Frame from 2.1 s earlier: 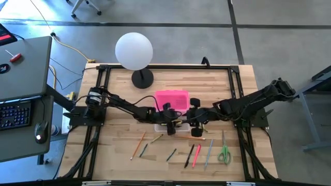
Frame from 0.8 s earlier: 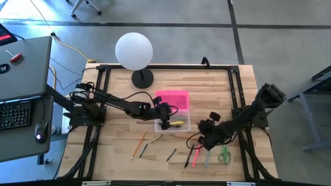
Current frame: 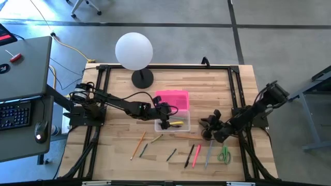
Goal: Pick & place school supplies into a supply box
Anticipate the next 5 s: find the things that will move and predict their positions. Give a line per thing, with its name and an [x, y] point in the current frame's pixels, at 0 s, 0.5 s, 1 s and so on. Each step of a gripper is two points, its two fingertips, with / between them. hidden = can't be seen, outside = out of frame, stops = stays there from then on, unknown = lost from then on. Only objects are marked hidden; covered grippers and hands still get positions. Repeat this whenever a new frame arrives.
black and yellow pen: [202, 128] hidden hidden hidden [173, 123] [170, 124] stops
robot's left gripper: [170, 108]/[172, 114] [170, 108]/[172, 114] [170, 109]/[172, 115] [171, 109]/[174, 115] [152, 93]/[156, 99] [137, 112]/[141, 117] [145, 136]/[148, 141] [142, 135]/[146, 139] [142, 132]/[146, 136] stops
robot's right gripper: [201, 121]/[202, 118] [199, 119]/[200, 117] [199, 118]/[199, 118] [190, 117]/[190, 116] [170, 121]/[170, 120] [166, 120]/[167, 118] [164, 119]/[164, 116] stops

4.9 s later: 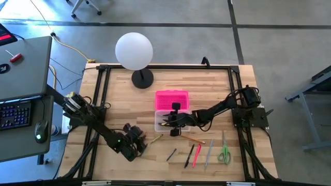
orange pencil: [138, 145] [138, 145] [138, 145] [138, 145] hidden hidden [162, 124] [170, 119] stops
robot's left gripper: [142, 130]/[145, 134] [142, 128]/[146, 133] [142, 130]/[145, 134] [144, 132]/[146, 134] [143, 132]/[144, 133] [149, 125]/[150, 126] [176, 119]/[177, 121] [187, 117]/[188, 119] [189, 118]/[189, 121] [186, 113]/[186, 115] [177, 118]/[177, 121]
robot's right gripper: [163, 119]/[163, 116] [163, 118]/[163, 115] [163, 118]/[163, 115] [163, 120]/[163, 117] [163, 120]/[163, 118] [166, 118]/[167, 115] [179, 120]/[180, 117] [185, 127]/[186, 124] [193, 143]/[192, 140] [205, 159]/[204, 156] [210, 163]/[208, 161]

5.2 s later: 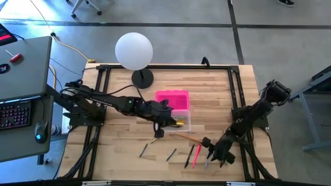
light blue pen: [208, 154] [208, 154] [208, 154] [204, 150] [187, 130] [175, 119] [172, 120] stops
robot's left gripper: [177, 122]/[177, 124] [174, 121]/[174, 123] [171, 122]/[171, 124] [170, 126]/[170, 128] [166, 112]/[166, 114] [165, 113]/[166, 116] stops
robot's right gripper: [210, 161]/[207, 159] [209, 157]/[206, 156] [207, 157]/[205, 157] [201, 159]/[201, 159] [182, 129]/[182, 129] [168, 119]/[168, 119] [165, 122]/[165, 119] [173, 130]/[173, 127] [216, 160]/[214, 157] [216, 159]/[214, 156] [214, 157]/[213, 154]

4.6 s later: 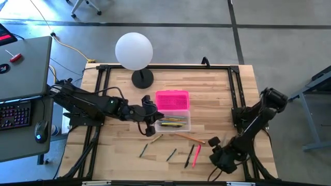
green-handled scissors: [222, 153] hidden hidden [175, 121] [171, 122] [172, 120] stops
robot's left gripper: [164, 114]/[164, 117] [164, 115]/[165, 118] [164, 115]/[165, 118] [161, 113]/[162, 116] [149, 100]/[150, 102] [149, 102]/[150, 104] stops
robot's right gripper: [215, 159]/[213, 156] [214, 156]/[213, 154] [207, 168]/[207, 167] [173, 121]/[173, 121] [165, 117]/[165, 117] [167, 116]/[167, 115] [163, 122]/[163, 119] [185, 153]/[183, 149] [198, 163]/[195, 160] [198, 159]/[196, 158] [199, 156]/[197, 155]

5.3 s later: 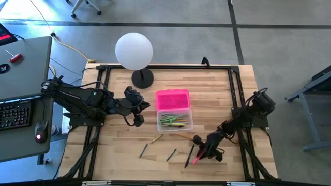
pink highlighter: [199, 155] [200, 155] [186, 145] [174, 123] [174, 124] [174, 126] stops
robot's right gripper: [199, 156]/[197, 155] [196, 157]/[195, 157] [180, 147]/[180, 146] [168, 125]/[168, 124] [168, 124]/[168, 122] [173, 132]/[173, 128] [193, 139]/[194, 136] [195, 139]/[196, 136] [194, 140]/[194, 137] stops

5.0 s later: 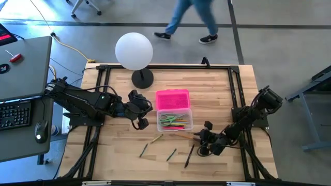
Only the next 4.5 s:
orange pencil: [189, 138] [189, 138] [189, 137] [190, 137] [183, 135] [178, 127] [176, 121] stops
black pen: [189, 156] [189, 156] [189, 156] [189, 156] [187, 167] [186, 175] stops
robot's left gripper: [152, 107]/[153, 109] [152, 107]/[153, 109] [152, 106]/[153, 108] [153, 106]/[154, 108] [155, 106]/[156, 109] [157, 111]/[158, 113] [157, 115]/[157, 117] [148, 135]/[149, 137] [141, 138]/[143, 139] [145, 146]/[147, 147]
robot's right gripper: [193, 139]/[193, 135] [192, 139]/[193, 136] [193, 137]/[194, 134] [195, 136]/[195, 136] [187, 147]/[187, 147] [177, 124]/[177, 124] [178, 122]/[178, 120] [177, 122]/[177, 119] [173, 122]/[173, 118] [172, 128]/[172, 123]

